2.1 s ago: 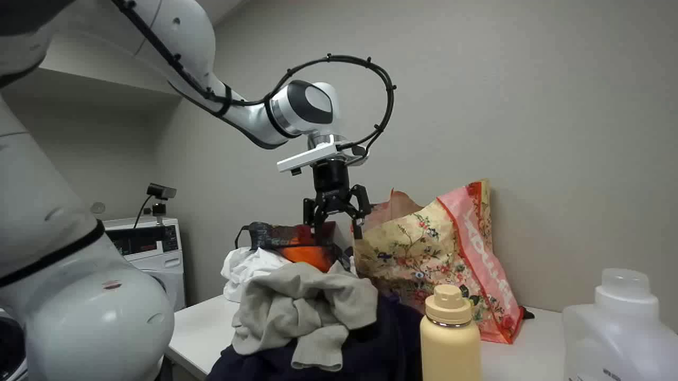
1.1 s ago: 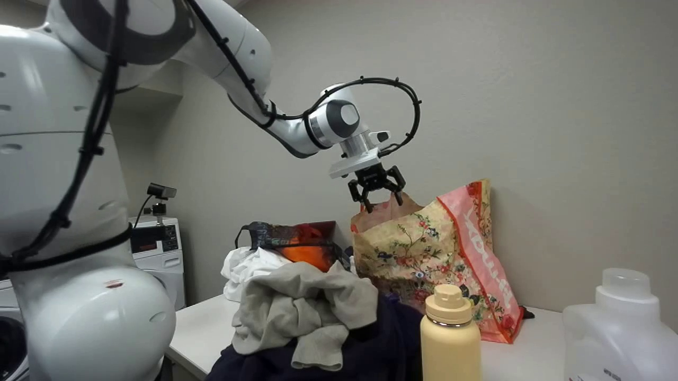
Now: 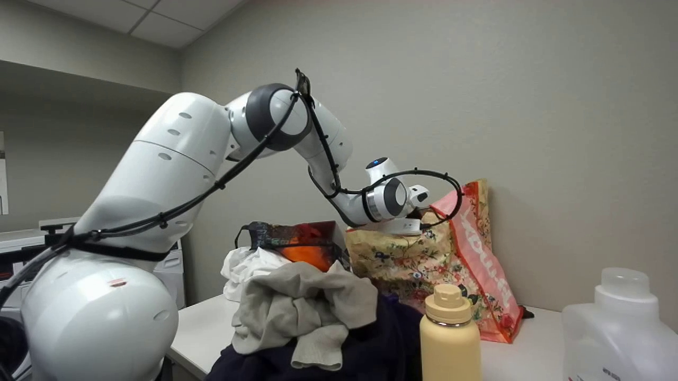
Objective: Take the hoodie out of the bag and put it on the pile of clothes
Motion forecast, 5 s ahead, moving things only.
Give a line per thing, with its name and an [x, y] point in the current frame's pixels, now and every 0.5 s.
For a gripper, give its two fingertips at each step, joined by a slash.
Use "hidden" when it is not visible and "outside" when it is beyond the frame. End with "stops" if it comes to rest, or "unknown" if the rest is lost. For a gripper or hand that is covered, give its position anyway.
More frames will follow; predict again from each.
beige hoodie: hidden hidden hidden hidden hidden hidden hidden [422, 260] [420, 236] [411, 208] [405, 174]
gripper: [439, 245]/[415, 247] [436, 267]/[413, 266] [439, 281]/[415, 279] [436, 284]/[415, 282] [431, 284]/[423, 283] [431, 278]/[425, 277] [440, 257]/[435, 257] [434, 218]/[428, 218] [425, 173]/[419, 173] [411, 123]/[405, 124] [398, 81]/[392, 83]

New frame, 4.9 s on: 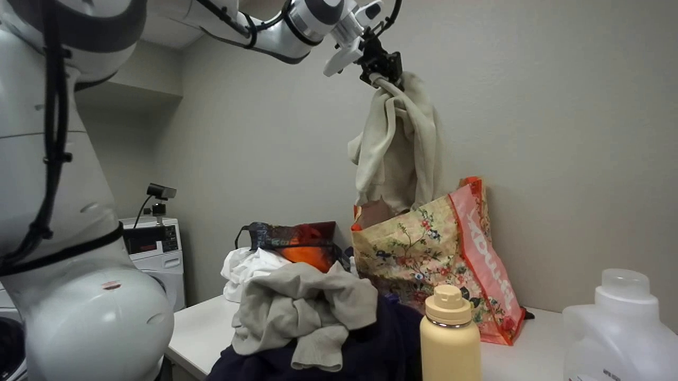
beige hoodie: [405, 187] [398, 143] [379, 111] [365, 100] [363, 129] [358, 164] [346, 212] [336, 252] [333, 261] [330, 271] [328, 277]
gripper: [401, 93]/[395, 95] [380, 33]/[375, 37] outside outside outside [324, 64]/[321, 65] [316, 139]/[313, 140] [290, 185]/[288, 184] [298, 228]/[296, 226] [316, 244]/[309, 239] [344, 212]/[333, 210]

